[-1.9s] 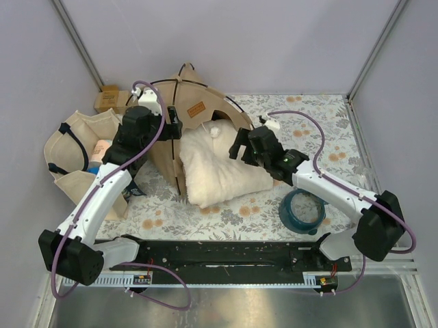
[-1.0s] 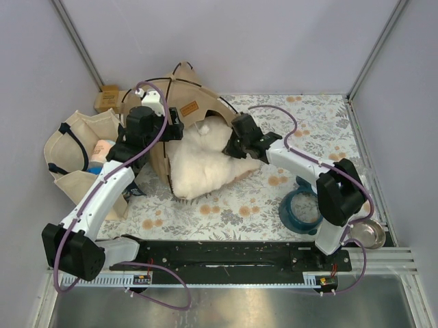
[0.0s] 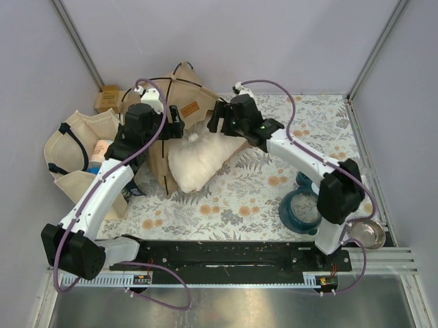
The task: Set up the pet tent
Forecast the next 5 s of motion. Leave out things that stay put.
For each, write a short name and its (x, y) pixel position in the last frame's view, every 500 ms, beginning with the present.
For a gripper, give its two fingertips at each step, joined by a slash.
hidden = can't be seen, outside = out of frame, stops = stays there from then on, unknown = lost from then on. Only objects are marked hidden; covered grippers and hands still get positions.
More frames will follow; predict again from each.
white fluffy cushion: (201, 154) (201, 152) (194, 144) (190, 134) (188, 133) (191, 137) (193, 138) (194, 139) (196, 139) (199, 139) (200, 139)
robot's left gripper: (163, 123)/(183, 123) (151, 122)/(173, 120) (163, 132)/(171, 132) (166, 131)/(171, 131) (166, 131)/(172, 131) (164, 132)/(176, 131) (160, 131)/(178, 130) (153, 151)/(172, 148) (163, 158)/(163, 158) (168, 157)/(169, 157) (169, 158)/(170, 158)
robot's right gripper: (209, 126)/(228, 128) (217, 145)/(235, 155) (205, 143)/(205, 143) (195, 120)/(195, 120) (192, 123)/(193, 124) (198, 136)/(209, 147) (201, 144)/(211, 149) (177, 149)/(185, 152) (175, 151)/(182, 153) (183, 161)/(195, 165) (215, 132)/(227, 138)

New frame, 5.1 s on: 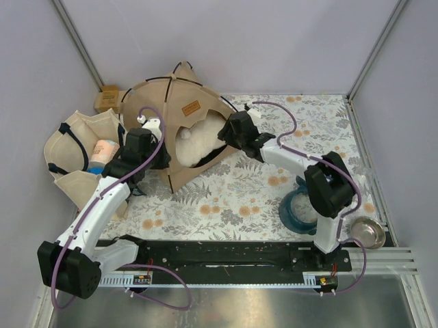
tan fabric pet tent: (181, 124) (176, 123) (179, 124) (180, 124) (182, 126) (188, 128) (194, 130) (198, 132) stops
white fluffy cushion: (200, 139) (195, 137) (200, 137) (203, 138) (202, 140) (201, 145) (200, 149) stops
teal pet feeder base: (308, 202) (308, 202) (308, 202) (308, 202) (308, 202) (308, 202) (308, 202) (308, 202) (308, 202) (305, 198) (302, 175)
robot's left gripper: (169, 158)/(170, 158) (170, 158)/(170, 158) (170, 157)/(171, 157) (166, 155)/(169, 156) (150, 151)/(169, 152) (153, 138)/(172, 137) (152, 132)/(172, 130) (147, 122)/(169, 123) (155, 123)/(177, 127) stops
robot's right gripper: (219, 134)/(229, 139) (212, 127)/(212, 127) (222, 138)/(236, 145) (227, 97)/(245, 94) (218, 108)/(225, 103) (235, 119)/(236, 119) (232, 129)/(245, 124) (272, 130)/(295, 136) (283, 192)/(304, 202) (281, 192)/(289, 196) (276, 163)/(278, 164)

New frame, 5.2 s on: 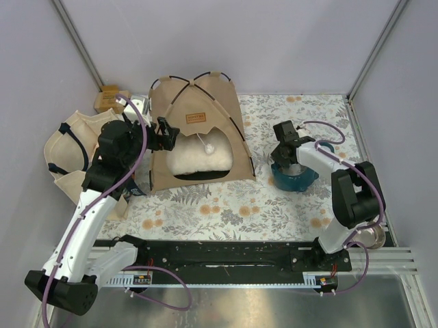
clear plastic water bottle: hidden hidden (359, 187) (359, 187) (359, 187) (352, 182) (332, 167) (281, 132) (280, 123) (277, 126) (271, 141)
robot's left gripper: (157, 124)/(178, 128) (156, 125)/(178, 129) (156, 123)/(178, 127) (157, 123)/(179, 128) (158, 123)/(179, 128) (159, 124)/(181, 129) (186, 128)/(203, 139) (246, 148)/(256, 160) (259, 143)/(268, 153) (267, 145)/(270, 149) (245, 153)/(248, 161)
robot's right gripper: (275, 160)/(277, 161) (268, 149)/(277, 162) (300, 138)/(314, 155) (351, 163)/(368, 178) (358, 172)/(377, 187) (345, 172)/(361, 186) (334, 144)/(346, 158) (284, 109)/(290, 119) (285, 99)/(284, 108) (280, 103)/(280, 113) (277, 111)/(287, 116)

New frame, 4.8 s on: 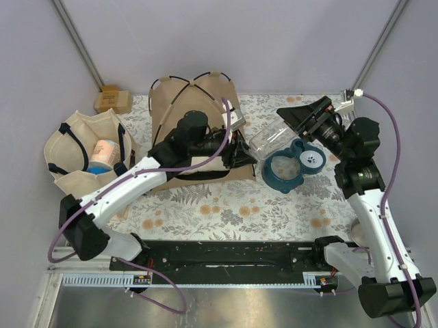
clear plastic water bottle: (274, 137) (265, 147) (261, 144) (260, 145) (275, 140) (297, 136) (307, 133) (305, 128) stops
robot's left gripper: (254, 153)/(257, 159) (241, 157)/(243, 165) (238, 154)/(241, 162) (237, 155)/(239, 163) (234, 148)/(240, 168) (219, 135)/(230, 159) (217, 139)/(228, 162) (215, 139)/(227, 161) (214, 139)/(226, 160) (213, 138)/(225, 159) (210, 142)/(222, 164)
robot's right gripper: (278, 109)/(285, 118) (272, 125)/(283, 129) (271, 133)/(281, 136) (268, 129)/(277, 134) (268, 129)/(277, 134) (304, 118)/(325, 123) (306, 119)/(326, 124) (303, 116)/(321, 120) (302, 116)/(320, 120) (300, 110)/(323, 115) (320, 137)/(344, 148)

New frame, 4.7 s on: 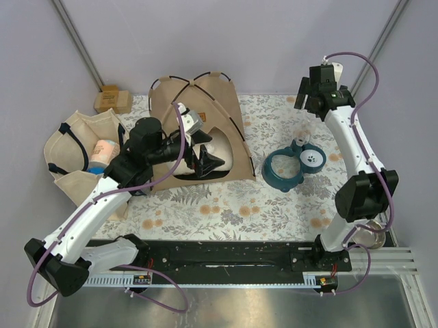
stainless steel bowl: (368, 233) (368, 233) (368, 233) (364, 229) (344, 207) (323, 185) (306, 167) (294, 157) (283, 147) (267, 142) (256, 145)
robot's left gripper: (212, 139)/(225, 160) (210, 143)/(222, 164) (210, 144)/(222, 165) (209, 145)/(222, 165) (208, 144)/(221, 164) (214, 146)/(226, 163) (239, 152)/(250, 171) (255, 145)/(272, 164) (258, 142)/(265, 147) (252, 139)/(257, 142) (244, 138)/(249, 140)
robot's right gripper: (304, 105)/(328, 111) (330, 172)/(352, 186) (346, 206)/(359, 224) (348, 212)/(356, 225) (349, 217)/(350, 218) (326, 193)/(326, 194) (299, 149)/(299, 150) (272, 131)/(272, 132) (269, 130)/(269, 130) (266, 130)/(270, 148) (267, 138)/(280, 145)

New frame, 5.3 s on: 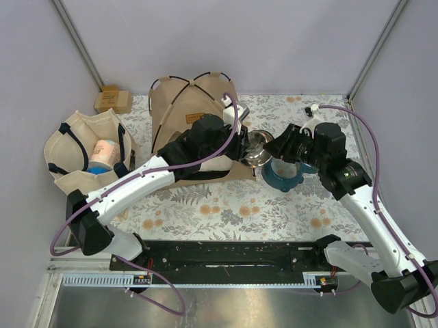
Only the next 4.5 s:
stainless steel bowl: (256, 148) (267, 147) (286, 160) (282, 159) stops
robot's left gripper: (249, 144)/(254, 147) (238, 134)/(256, 145) (218, 129)/(239, 138) (213, 127)/(234, 135) (207, 124)/(228, 132) (199, 124)/(221, 132) (177, 136)/(201, 142) (146, 173)/(170, 175) (126, 197)/(150, 195) (107, 204)/(131, 200)
robot's right gripper: (264, 145)/(270, 147) (279, 153)/(279, 153) (299, 168)/(299, 168) (293, 167)/(293, 167) (285, 163)/(300, 171) (290, 154)/(307, 162) (270, 159)/(289, 161) (296, 159)/(321, 166) (341, 176)/(368, 189) (352, 179)/(379, 191)

